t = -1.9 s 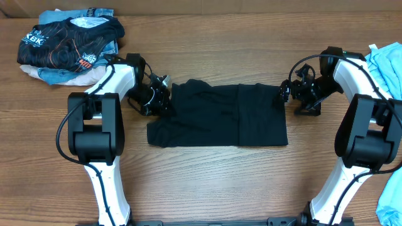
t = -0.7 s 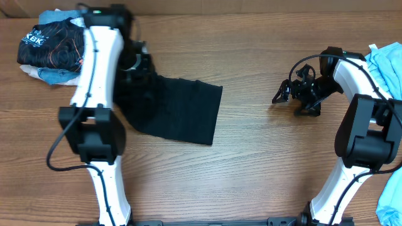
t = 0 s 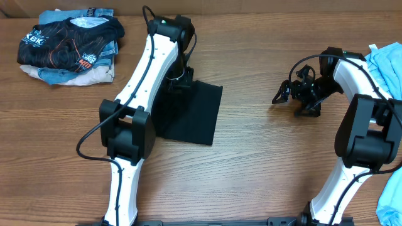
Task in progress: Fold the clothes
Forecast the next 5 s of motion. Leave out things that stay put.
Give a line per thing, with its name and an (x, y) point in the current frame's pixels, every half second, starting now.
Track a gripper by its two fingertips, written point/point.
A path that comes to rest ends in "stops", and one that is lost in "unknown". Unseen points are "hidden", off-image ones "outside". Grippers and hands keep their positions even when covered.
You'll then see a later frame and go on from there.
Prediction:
robot's left gripper: (176, 95)/(177, 95) (179, 97)/(186, 97) (198, 96)/(218, 98) (209, 79)/(232, 80) (120, 65)/(146, 48) (93, 76)/(119, 58) (95, 91)/(122, 74) stops
robot's right gripper: (273, 103)/(294, 114) (273, 103)/(294, 114) (272, 102)/(293, 113) (271, 101)/(291, 113) (246, 87)/(266, 92) (192, 93)/(218, 82) (181, 88)/(205, 77) (175, 96)/(194, 86) (174, 97)/(192, 87) (180, 95)/(192, 88) (196, 84)/(197, 84)

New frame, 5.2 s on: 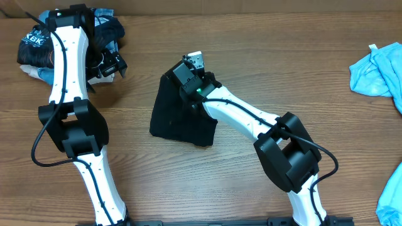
black garment: (186, 109) (187, 109) (189, 108) (190, 107) (190, 107) (190, 107) (190, 107) (192, 105) (195, 104) stops
robot's right gripper: (202, 81)/(204, 81) (210, 81)/(217, 80) (221, 81)/(237, 81) (222, 84)/(247, 86) (185, 73)/(209, 71) (183, 85)/(205, 85) (191, 73)/(212, 76) (208, 71)/(210, 72) (234, 72)/(238, 73) (240, 90)/(254, 92) (205, 115)/(223, 111)

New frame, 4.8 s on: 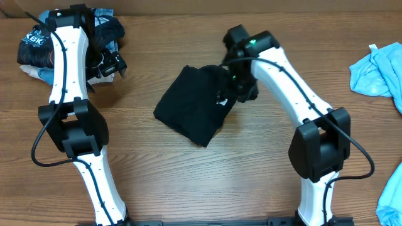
black garment: (197, 104) (197, 104) (197, 104) (197, 104) (197, 104) (196, 104) (196, 106) (195, 115) stops
robot's right gripper: (217, 103)/(236, 101) (200, 123)/(217, 118) (197, 124)/(210, 119) (195, 129)/(203, 126) (203, 121)/(221, 114) (202, 129)/(207, 127) (202, 132)/(202, 132) (191, 147)/(191, 147) (196, 135)/(214, 135) (226, 91)/(245, 95) (217, 96)/(232, 102)

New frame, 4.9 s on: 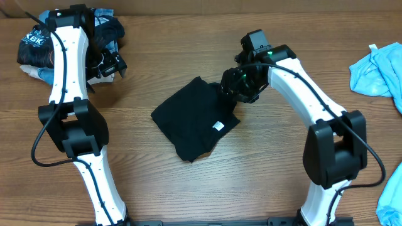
black garment: (196, 118) (197, 118) (205, 118) (210, 119) (210, 119) (210, 119) (210, 119) (210, 119) (210, 119) (210, 119) (208, 121)
robot's left gripper: (96, 92)/(122, 76) (96, 92)/(122, 76) (96, 92)/(122, 76) (104, 91)/(131, 77) (152, 91)/(181, 86) (178, 98)/(205, 96) (156, 109)/(192, 102) (168, 138)/(197, 128) (175, 142)/(200, 135) (181, 145)/(195, 141) (180, 144)/(180, 144)
robot's right gripper: (218, 94)/(233, 99) (221, 97)/(227, 100) (247, 114)/(249, 114) (250, 122)/(269, 125) (262, 110)/(286, 117) (274, 100)/(296, 109) (290, 95)/(310, 107) (288, 95)/(308, 108) stops

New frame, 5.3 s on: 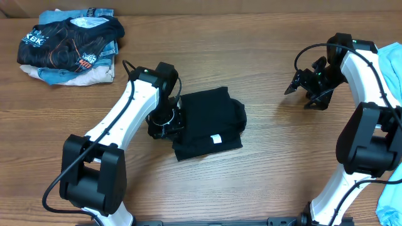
black garment: (206, 123) (201, 128) (193, 136) (193, 136) (193, 136) (193, 136) (193, 136) (193, 137) (194, 141) stops
robot's left gripper: (179, 141)/(179, 141) (174, 147)/(174, 146) (141, 162)/(171, 161) (147, 148)/(177, 146) (155, 138)/(184, 135) (158, 140)/(186, 135) (158, 141)/(185, 136) (158, 142)/(185, 136) (148, 145)/(175, 138) (147, 144)/(174, 137) (142, 138)/(170, 132)
robot's right gripper: (285, 94)/(304, 107) (284, 94)/(302, 107) (279, 95)/(295, 109) (257, 103)/(274, 112) (227, 126)/(247, 129) (231, 137)/(247, 141) (226, 135)/(241, 138) (232, 145)/(232, 145) (243, 155)/(243, 155) (228, 166)/(243, 167) (222, 140)/(235, 142)

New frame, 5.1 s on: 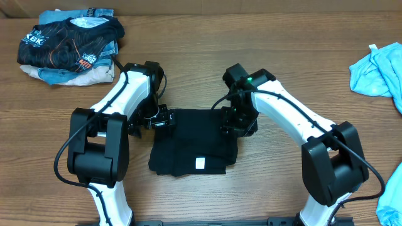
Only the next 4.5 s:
black garment: (193, 142) (193, 142) (193, 142) (193, 142) (193, 142) (193, 142) (193, 142) (193, 142) (193, 142) (182, 122)
robot's left gripper: (141, 138)/(169, 132) (141, 137)/(169, 129) (141, 137)/(169, 129) (145, 134)/(173, 127) (144, 124)/(174, 117) (147, 113)/(176, 108) (152, 111)/(179, 110) (157, 111)/(180, 110) (172, 117)/(173, 117) (163, 105)/(163, 104)
robot's right gripper: (221, 135)/(234, 137) (216, 128)/(223, 129) (214, 136)/(214, 136) (218, 137)/(218, 137) (257, 117)/(257, 117) (254, 110)/(267, 118) (250, 112)/(267, 122) stops

